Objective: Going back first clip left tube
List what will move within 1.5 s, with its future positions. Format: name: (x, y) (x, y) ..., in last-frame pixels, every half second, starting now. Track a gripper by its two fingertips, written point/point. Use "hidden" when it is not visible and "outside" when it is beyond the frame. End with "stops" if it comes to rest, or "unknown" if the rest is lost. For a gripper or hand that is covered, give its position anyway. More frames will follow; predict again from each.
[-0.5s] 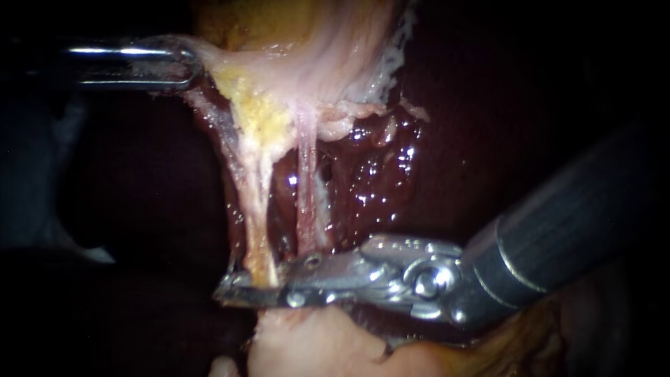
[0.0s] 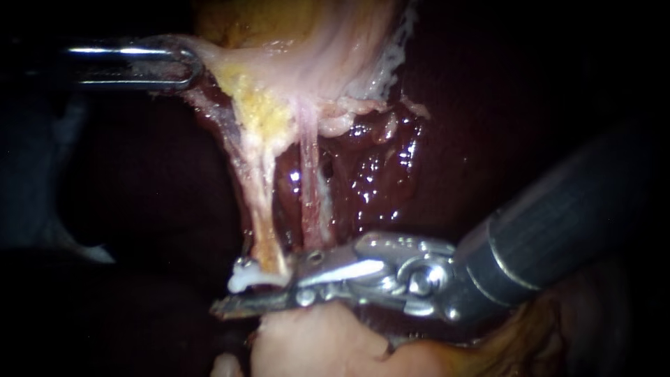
white surgical clip: (258, 278) (261, 263) (262, 264) (265, 265)
right gripper: (238, 262)/(213, 309) (283, 222)/(267, 281) (394, 181)/(389, 252) (410, 174)/(407, 245)

